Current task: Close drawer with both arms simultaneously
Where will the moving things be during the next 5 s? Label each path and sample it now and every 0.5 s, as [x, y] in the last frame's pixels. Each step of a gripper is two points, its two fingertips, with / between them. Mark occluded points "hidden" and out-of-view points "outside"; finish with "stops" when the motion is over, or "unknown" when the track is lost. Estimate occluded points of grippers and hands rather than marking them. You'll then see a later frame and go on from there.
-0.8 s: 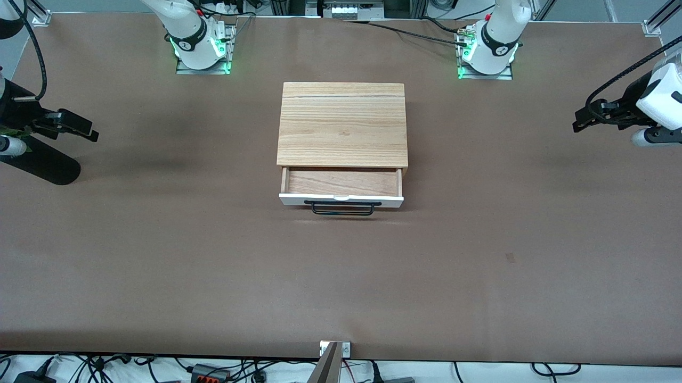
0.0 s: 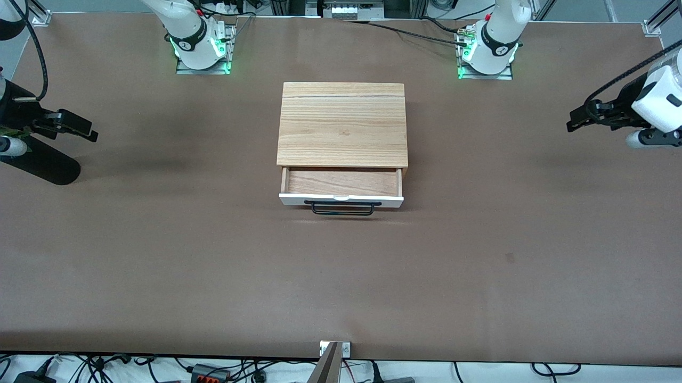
white-fronted drawer with black handle: [342, 188] [342, 188] [342, 188] [342, 188] [342, 188] [342, 187] [343, 185] [344, 180] stops
robot's left gripper: [568, 129]/[608, 128] [527, 152]/[562, 154] [473, 191]/[504, 195] [437, 218]/[465, 221] [403, 217]/[430, 220] [393, 210]/[420, 214] [392, 199]/[419, 204] [388, 187]/[415, 192] [390, 177]/[416, 182] [385, 172]/[411, 177] [383, 176]/[408, 179]
robot's right gripper: [58, 136]/[95, 138] [87, 144]/[123, 144] [153, 184]/[184, 184] [211, 210]/[238, 209] [255, 212]/[282, 210] [262, 210]/[289, 206] [265, 208]/[291, 205] [267, 202]/[293, 198] [268, 189]/[294, 184] stops

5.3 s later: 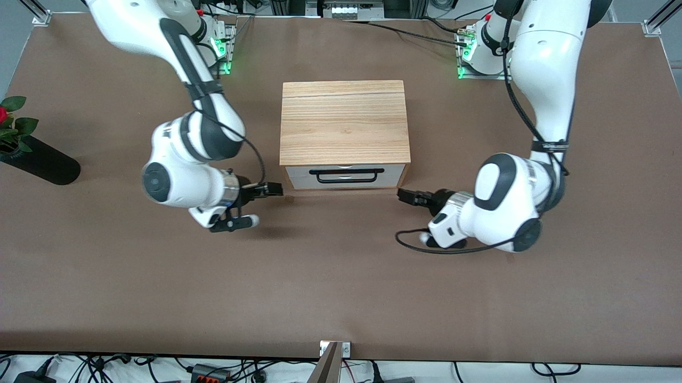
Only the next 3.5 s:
robot's left gripper: [398, 191]/[423, 195] [445, 208]/[473, 216] [512, 202]/[548, 208] [551, 191]/[594, 196] [592, 182]/[638, 184] [600, 155]/[644, 156] [581, 125]/[622, 128] [576, 120]/[619, 120]
robot's right gripper: [254, 197]/[281, 192] [189, 196]/[216, 196] [111, 168]/[144, 171] [66, 159]/[104, 160] [69, 168]/[110, 166] [70, 137]/[108, 136] [61, 136]/[100, 135] [61, 135]/[100, 135]

